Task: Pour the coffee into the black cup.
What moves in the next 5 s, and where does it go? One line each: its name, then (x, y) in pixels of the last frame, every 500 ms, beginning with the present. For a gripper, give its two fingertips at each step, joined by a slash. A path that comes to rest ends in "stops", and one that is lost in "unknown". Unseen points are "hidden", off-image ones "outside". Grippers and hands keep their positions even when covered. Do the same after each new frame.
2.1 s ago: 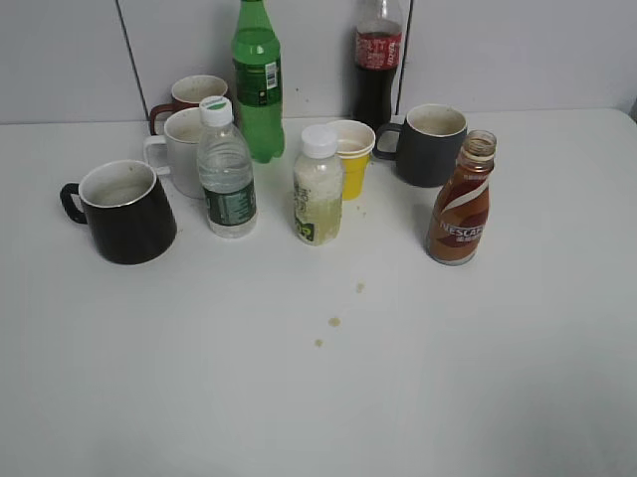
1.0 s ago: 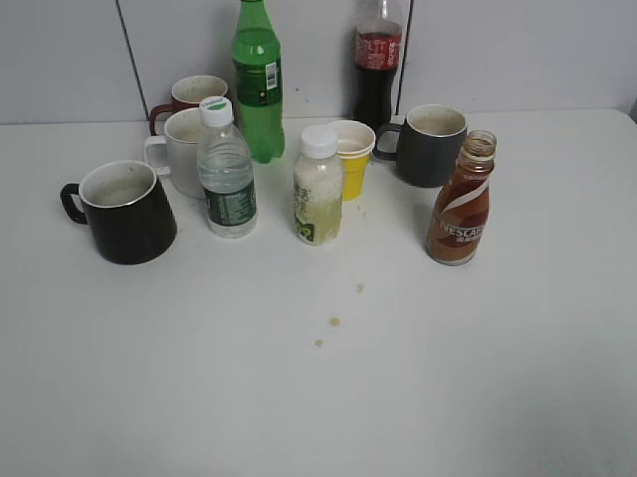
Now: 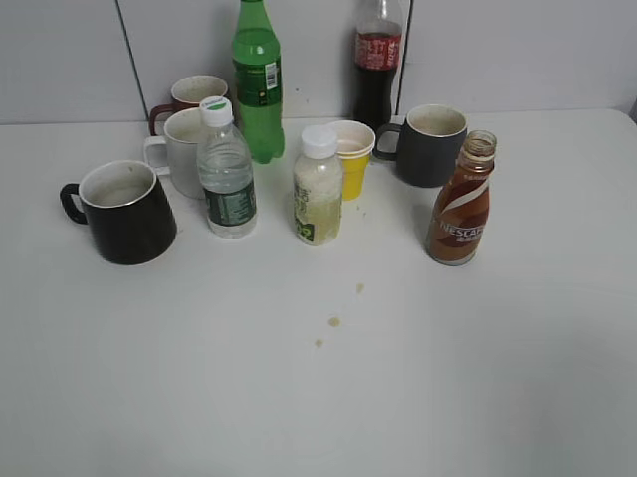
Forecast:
black mug with white interior: (123, 212) (123, 212) (123, 212) (123, 212) (124, 211) (126, 209) (127, 208) (137, 202) (150, 195) (135, 186) (137, 180)
robot's left gripper: outside outside outside outside/(21, 209) (21, 182)/(55, 183) (40, 192)/(72, 197) (56, 184)/(86, 192) (90, 179)/(111, 187) (127, 165)/(130, 166) (94, 144)/(97, 145) (79, 142)/(82, 143)
robot's right gripper: outside outside (611, 139)/outside (495, 191)/(544, 176) (468, 237)/(511, 220) (467, 239)/(510, 222) (468, 239)/(511, 222) (468, 239)/(511, 222) (466, 239)/(512, 219) (438, 245)/(486, 226) (425, 225)/(462, 211)

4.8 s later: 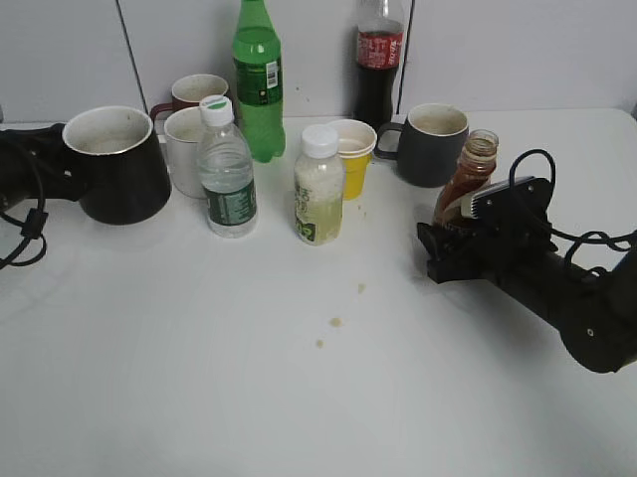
black mug with white interior: (116, 165) (182, 212) (259, 245) (302, 258) (307, 261) (306, 271) (304, 279) (303, 281) (302, 281) (290, 264) (191, 204)
brown Nescafe coffee bottle: (463, 199) (456, 183) (407, 147) (372, 131) (360, 136) (357, 143) (356, 147) (356, 148) (357, 146) (369, 133) (440, 136)
robot's left gripper: (76, 133)/(79, 133) (137, 175)/(140, 176) (237, 195)/(240, 197) (283, 202)/(285, 204) (283, 191)/(286, 193) (278, 211)/(281, 213) (279, 221)/(281, 223) (278, 216)/(281, 218) (278, 216)/(280, 218) (276, 202)/(279, 204) (178, 140)/(181, 141)
robot's right gripper: (424, 231)/(466, 215) (425, 227)/(461, 212) (367, 157)/(401, 118) (354, 138)/(375, 89) (358, 135)/(371, 85) (359, 130)/(367, 81) (360, 128)/(365, 80) (361, 127)/(364, 81) (361, 127)/(365, 80) (360, 130)/(377, 80) (404, 133)/(446, 103)

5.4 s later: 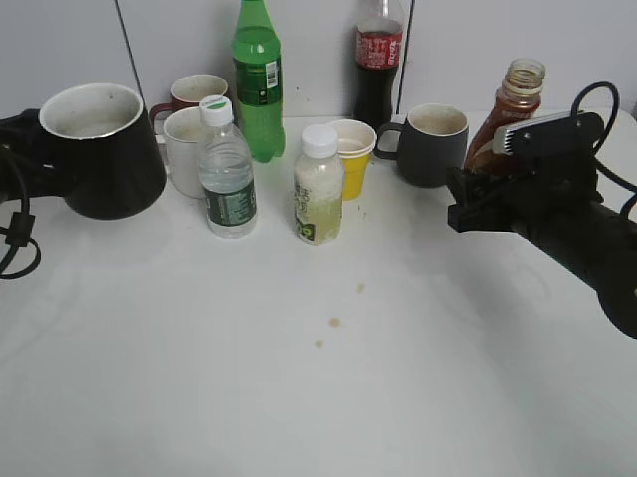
black mug with white interior: (104, 151) (114, 188) (127, 207) (128, 209) stops
brown Nescafe coffee bottle: (503, 139) (477, 163) (471, 167) (463, 177) (455, 186) (453, 192) stops
robot's left gripper: (48, 118)/(52, 119) (58, 166)/(61, 166) (76, 187)/(79, 187) (70, 200)/(90, 202) (56, 225)/(79, 227) (21, 219)/(47, 221) outside/(25, 240) outside outside stops
robot's right gripper: (452, 175)/(495, 163) (434, 200)/(473, 188) (430, 201)/(468, 188) (429, 201)/(468, 188) (421, 215)/(457, 203) (415, 238)/(461, 221) (451, 244)/(498, 227) (538, 287)/(596, 268) outside outside outside

